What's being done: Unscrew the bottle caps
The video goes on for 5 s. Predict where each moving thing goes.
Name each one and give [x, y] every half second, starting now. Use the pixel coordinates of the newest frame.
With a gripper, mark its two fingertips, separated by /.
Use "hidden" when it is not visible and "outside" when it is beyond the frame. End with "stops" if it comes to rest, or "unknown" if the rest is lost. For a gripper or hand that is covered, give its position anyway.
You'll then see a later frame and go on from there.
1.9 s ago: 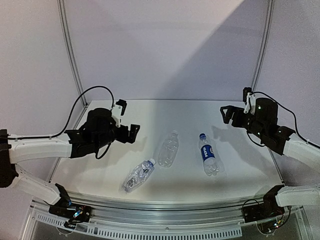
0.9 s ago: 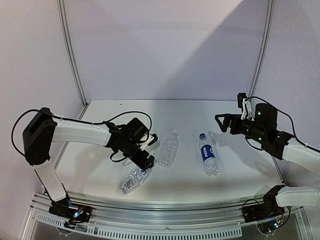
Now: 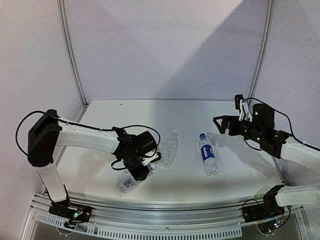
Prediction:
crumpled clear plastic bottle: [138, 179] [143, 163] [148, 163] [154, 163] [159, 165] [159, 165] [159, 166] [159, 166] [164, 177] [160, 172] [156, 163]
white bottle cap: [153, 166] [157, 147] [162, 146] [167, 146] [171, 148] [171, 148] [171, 149] [171, 149] [178, 160] [173, 156] [168, 145]
robot's left gripper: [140, 174]/[144, 179] [148, 157]/[152, 164] [155, 156]/[158, 164] [162, 157]/[164, 165] [166, 159]/[168, 167] [167, 160]/[168, 168] [167, 160]/[168, 168] [167, 160]/[168, 168] [173, 171]/[170, 180] [170, 171]/[168, 180] [162, 154]/[164, 162]
robot's right gripper: [214, 119]/[229, 119] [198, 117]/[213, 116] [174, 148]/[183, 140] [173, 150]/[179, 142] [175, 149]/[178, 140] [173, 146]/[176, 138] [168, 151]/[171, 143] [169, 150]/[171, 146] [177, 163]/[176, 156] [181, 155]/[183, 136] [171, 147]/[180, 137]

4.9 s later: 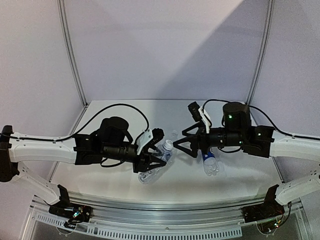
crumpled clear plastic bottle: [156, 163] [154, 163] [154, 164] [154, 164] [160, 172] [159, 180] [155, 170] [144, 151] [126, 136] [119, 133] [119, 134]
white bottle cap: [169, 145] [167, 145] [168, 147] [168, 147] [175, 155] hidden [165, 172] [161, 173] [156, 175] hidden hidden
robot's left gripper: [163, 154]/[165, 163] [160, 155]/[163, 164] [160, 157]/[163, 165] [161, 157]/[164, 166] [168, 169]/[167, 178] [174, 175]/[169, 184] [167, 162]/[166, 172] [149, 140]/[155, 147] [124, 125]/[132, 130] [116, 127]/[124, 129] [111, 122]/[119, 124]
robot's right gripper: [174, 144]/[183, 133] [170, 142]/[177, 137] [168, 144]/[173, 140] [166, 147]/[170, 144] [174, 158]/[174, 152] [184, 165]/[181, 154] [190, 142]/[195, 121] [177, 145]/[188, 133] [166, 158]/[174, 150] [157, 169]/[164, 159] [153, 178]/[160, 168]

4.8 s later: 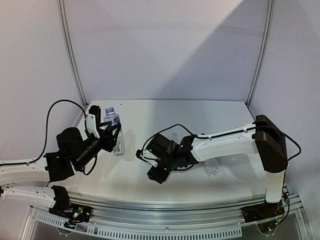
crumpled clear plastic bottle: [115, 131] [127, 139] [139, 149] [150, 161] [153, 163] [159, 154] [169, 140] [204, 122] [220, 125] [223, 128] [222, 129]
robot's left gripper: [112, 123]/[120, 125] [116, 125]/[124, 128] [148, 144]/[153, 151] [157, 152]/[159, 161] [159, 153]/[161, 163] [159, 153]/[162, 162] [145, 132]/[159, 148] [139, 130]/[155, 145] [141, 134]/[157, 149] stops
robot's right gripper: [151, 177]/[158, 166] [153, 181]/[159, 170] [158, 146]/[166, 128] [154, 148]/[165, 133] [153, 146]/[160, 138] [153, 146]/[157, 141] [164, 123]/[170, 119] [208, 101]/[214, 99] [221, 107]/[227, 106] [222, 109]/[229, 108] [221, 114]/[228, 113]

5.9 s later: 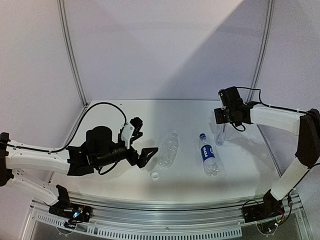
crumpled clear plastic bottle: [221, 130] [220, 131] [220, 132] [221, 134] [222, 141] [220, 147] [219, 147] [219, 147] [219, 147] [220, 147] [222, 149]
Pepsi bottle with blue label: [208, 155] [208, 155] [208, 155] [208, 155] [208, 155] [208, 155] [208, 155] [206, 157] [203, 154] [196, 137] [189, 139]
robot's left gripper: [142, 134]/[158, 149] [142, 134]/[158, 149] [142, 134]/[158, 149] [142, 134]/[158, 149] [143, 135]/[158, 150] [143, 135]/[159, 150] [137, 131]/[154, 143] [136, 133]/[154, 146] [137, 133]/[154, 145] [151, 138]/[164, 148] [176, 137]/[186, 147]
robot's right gripper: [218, 115]/[230, 113] [216, 116]/[228, 114] [216, 115]/[226, 113] [216, 116]/[223, 115] [217, 125]/[225, 123] [214, 125]/[225, 123] [200, 132]/[212, 130] [197, 148]/[208, 145] [194, 148]/[201, 146] [188, 124]/[193, 122] [184, 126]/[188, 122]

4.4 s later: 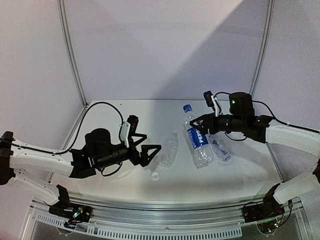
Pepsi bottle with blue label: [198, 137] [189, 138] [188, 140] [186, 141] [160, 140] [149, 152] [145, 157] stops
robot's left gripper: [147, 137]/[161, 147] [173, 136]/[184, 146] [190, 139]/[196, 148] [190, 142]/[194, 149] [155, 134]/[163, 141] [140, 154]/[144, 163] [141, 152]/[144, 160] stops
robot's right gripper: [190, 124]/[196, 122] [183, 126]/[188, 122] [184, 127]/[187, 121] [185, 129]/[189, 122] [183, 117]/[192, 108] [182, 132]/[193, 124] [174, 149]/[182, 145] [171, 148]/[176, 146] [170, 149]/[173, 148] [169, 151]/[172, 150] [170, 152]/[174, 151]

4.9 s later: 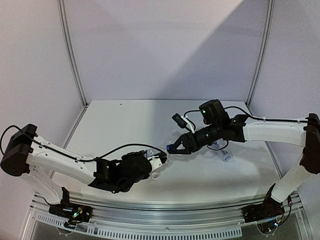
Pepsi bottle with blue label: [143, 157] [143, 158] [144, 158] [144, 165] [144, 167] [142, 159] [141, 154] [141, 154] [141, 154] [141, 158] [142, 163]
robot's left gripper: [142, 152]/[146, 160] [143, 152]/[146, 159] [143, 151]/[147, 159] [147, 162]/[149, 170] [151, 163]/[153, 171] [142, 149]/[145, 155] [138, 147]/[141, 153] [138, 147]/[141, 152] [138, 147]/[140, 152] [142, 152]/[144, 156] [144, 156]/[146, 160]
robot's right gripper: [169, 152]/[173, 151] [170, 152]/[174, 151] [171, 151]/[174, 150] [173, 165]/[174, 159] [181, 167]/[185, 144] [181, 141]/[191, 125] [166, 143]/[173, 143] [163, 146]/[168, 147] [165, 148]/[168, 148] [165, 157]/[167, 150] [170, 163]/[169, 152]

